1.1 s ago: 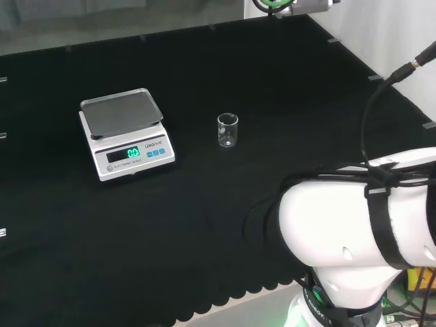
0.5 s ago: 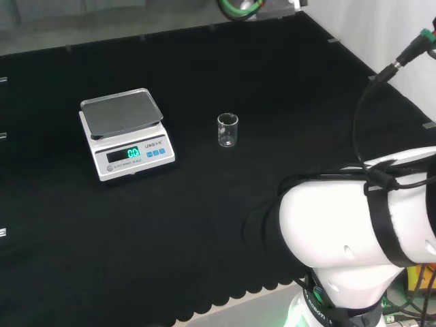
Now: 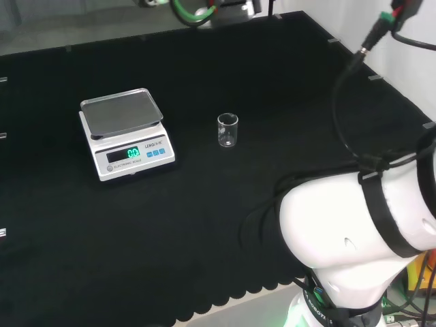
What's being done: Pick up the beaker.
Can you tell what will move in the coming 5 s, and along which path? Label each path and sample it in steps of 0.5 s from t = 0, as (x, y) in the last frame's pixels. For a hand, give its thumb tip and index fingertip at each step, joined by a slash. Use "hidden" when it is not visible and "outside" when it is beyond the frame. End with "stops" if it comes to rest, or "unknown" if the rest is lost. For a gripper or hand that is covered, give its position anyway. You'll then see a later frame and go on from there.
white five-fingered robot hand: (138, 2)/(211, 8) (138, 8)/(208, 15) (148, 14)/(215, 21) (151, 27)/(214, 34) (161, 42)/(219, 49) (172, 58)/(225, 64) (183, 73)/(231, 80) (192, 88)/(237, 96) (198, 101)/(240, 109) (199, 114)/(239, 121) (201, 125)/(238, 131)

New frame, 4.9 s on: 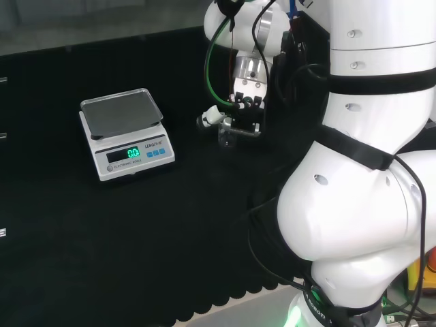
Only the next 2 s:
small clear glass beaker: (228, 130) (226, 130) (225, 131) (223, 126) (217, 101)
white five-fingered robot hand: (200, 125)/(238, 131) (203, 126)/(236, 131) (205, 128)/(233, 132) (204, 123)/(230, 127) (199, 96)/(226, 102)

